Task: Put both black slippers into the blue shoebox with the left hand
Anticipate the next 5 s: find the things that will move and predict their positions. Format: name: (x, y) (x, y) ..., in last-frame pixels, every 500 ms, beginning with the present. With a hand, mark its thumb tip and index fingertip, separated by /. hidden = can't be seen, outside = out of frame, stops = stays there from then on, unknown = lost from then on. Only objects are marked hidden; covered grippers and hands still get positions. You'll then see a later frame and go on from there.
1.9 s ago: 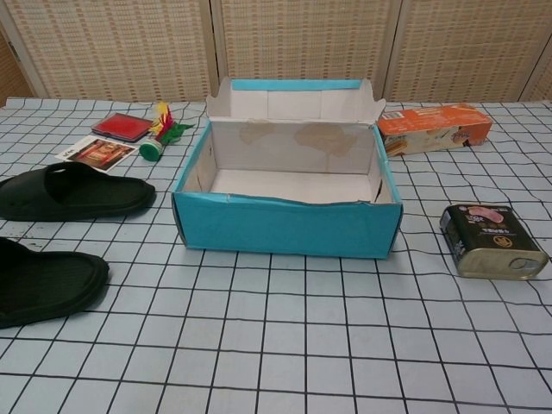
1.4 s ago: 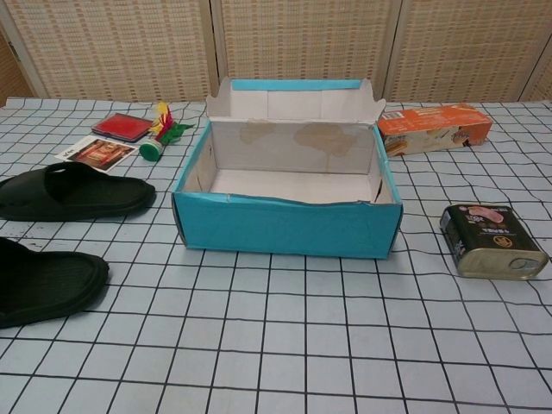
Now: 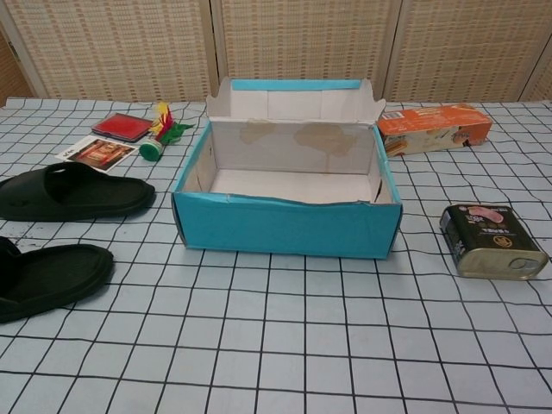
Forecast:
black slipper: (14, 279) (10, 239) (51, 147) (182, 72) (295, 112) (296, 139) (278, 161) (273, 174) (283, 176) (289, 163) (284, 174)
blue shoebox: (289, 174) (289, 174) (289, 174) (289, 174) (289, 174) (287, 175) (278, 172) (271, 169) (282, 174) (290, 168) (284, 175)
five-fingered robot hand: (17, 304)/(17, 250) (9, 263)/(7, 214) (47, 167)/(48, 119) (171, 87)/(190, 50) (283, 129)/(304, 95) (286, 151)/(305, 124) (272, 172)/(289, 150) (265, 187)/(284, 166) (270, 188)/(305, 150) (276, 169)/(318, 122) (275, 166)/(314, 114)

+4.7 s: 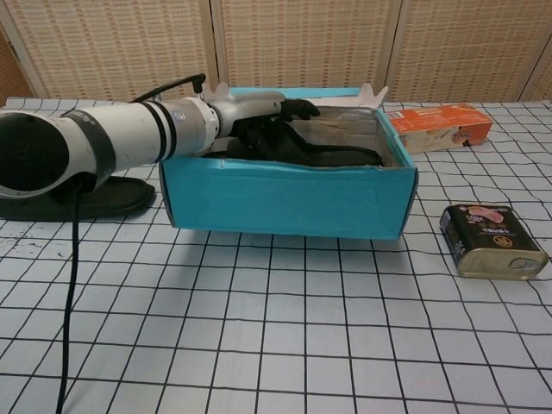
black slipper: (289, 155) (282, 184) stops
black slipper: (69, 194) (69, 194) (69, 194) (69, 194) (69, 194) (69, 193) (64, 189) (50, 140) (76, 88) (188, 79) (270, 110)
blue shoebox: (291, 164) (280, 181) stops
five-fingered robot hand: (278, 159)/(319, 114) (273, 170)/(312, 114) (209, 113)/(236, 49) (86, 192)/(120, 137) (55, 211)/(93, 153) (44, 215)/(81, 165) (40, 211)/(74, 169) (27, 152)/(55, 122) (49, 93)/(73, 70) (154, 81)/(179, 56) (237, 105)/(262, 81)

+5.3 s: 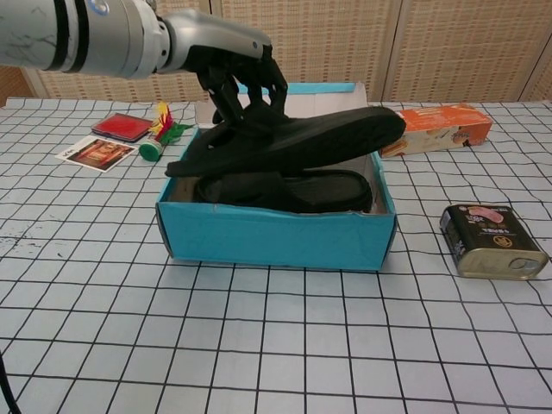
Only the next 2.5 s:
black slipper: (281, 185) (279, 186) (273, 185) (260, 182) stops
black slipper: (283, 143) (275, 180) (269, 201) (257, 215) (268, 209) (272, 207)
blue shoebox: (279, 182) (276, 184) (268, 185) (257, 181) (261, 180) (263, 180)
five-fingered robot hand: (252, 138)/(279, 114) (245, 174)/(275, 153) (238, 201)/(268, 180) (238, 218)/(267, 197) (247, 200)/(303, 155) (188, 133)/(233, 72)

